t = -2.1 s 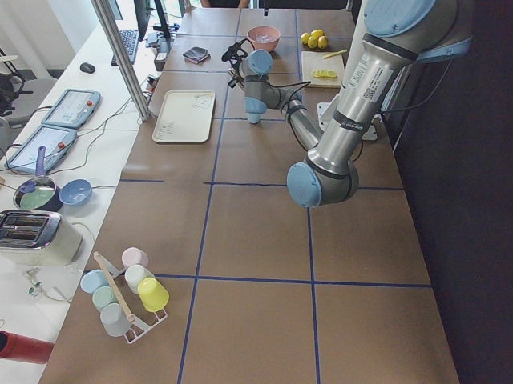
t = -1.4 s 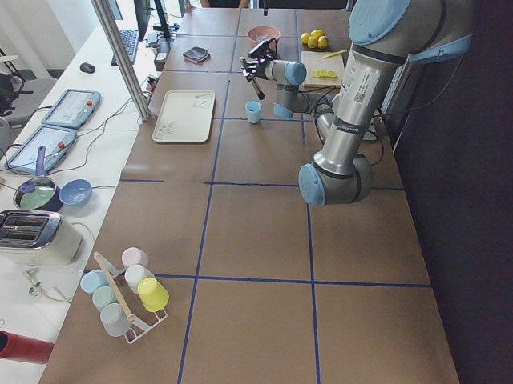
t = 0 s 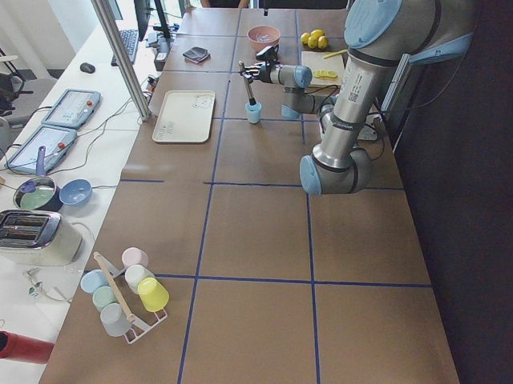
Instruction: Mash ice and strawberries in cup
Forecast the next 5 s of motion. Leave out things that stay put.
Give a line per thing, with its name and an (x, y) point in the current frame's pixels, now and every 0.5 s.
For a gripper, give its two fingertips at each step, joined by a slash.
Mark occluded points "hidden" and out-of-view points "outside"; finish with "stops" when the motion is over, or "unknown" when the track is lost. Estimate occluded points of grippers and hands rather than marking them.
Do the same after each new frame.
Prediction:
steel muddler with black tip: (248, 85) (248, 89) (249, 93) (249, 88) (249, 80) (249, 72) (236, 91) (226, 119) (232, 170) (238, 220) (242, 243)
robot's left gripper: (240, 72)/(244, 69) (241, 78)/(244, 75) (243, 81)/(247, 78) (243, 82)/(247, 79) (244, 73)/(248, 71) (243, 60)/(247, 57) (229, 63)/(233, 61) (208, 105)/(213, 103) (205, 163)/(209, 159) (220, 225)/(222, 220) (225, 250)/(226, 245)

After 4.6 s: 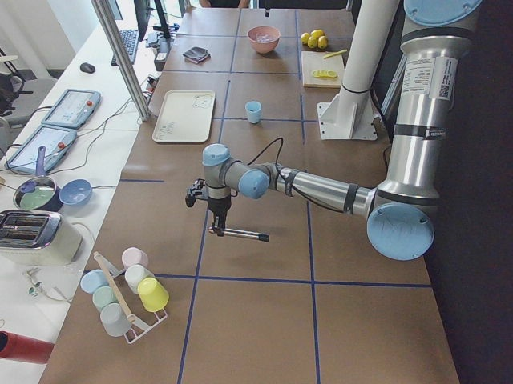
steel muddler with black tip: (240, 234) (243, 247) (245, 256) (245, 256) (245, 257) (244, 261) stops
robot's left gripper: (221, 236)/(223, 230) (225, 255)/(226, 249) (227, 261)/(228, 255) (228, 261)/(229, 255) (227, 260)/(229, 254) (226, 264)/(227, 258) (226, 264)/(227, 258) (223, 264)/(228, 245) (231, 252)/(237, 230) (224, 274)/(234, 248) (224, 270)/(232, 242)
robot's right gripper: (267, 15)/(268, 10) (267, 15)/(267, 10) (267, 15)/(267, 10) (267, 16)/(267, 10) (267, 16)/(267, 10) (267, 16)/(267, 10) (267, 16)/(268, 10) (267, 16)/(267, 10) (267, 14)/(267, 9) (266, 9)/(266, 3) (267, 6)/outside

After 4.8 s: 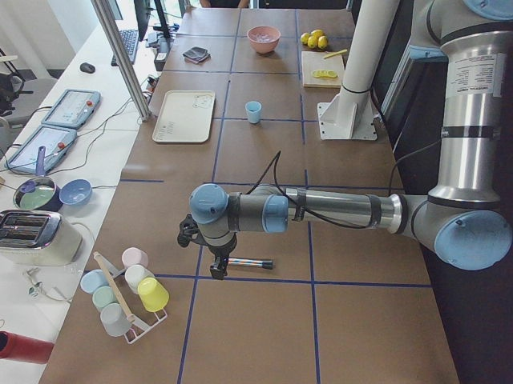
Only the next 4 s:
robot's left gripper: (224, 273)/(233, 246) (226, 265)/(234, 237) (230, 258)/(238, 231) (236, 261)/(243, 234) (244, 265)/(250, 238) (245, 263)/(250, 235) (245, 265)/(249, 237) (245, 267)/(249, 238) (245, 273)/(249, 244)
robot's right gripper: (267, 7)/(266, 1) (266, 5)/outside (265, 4)/outside (265, 5)/outside (258, 5)/outside stops

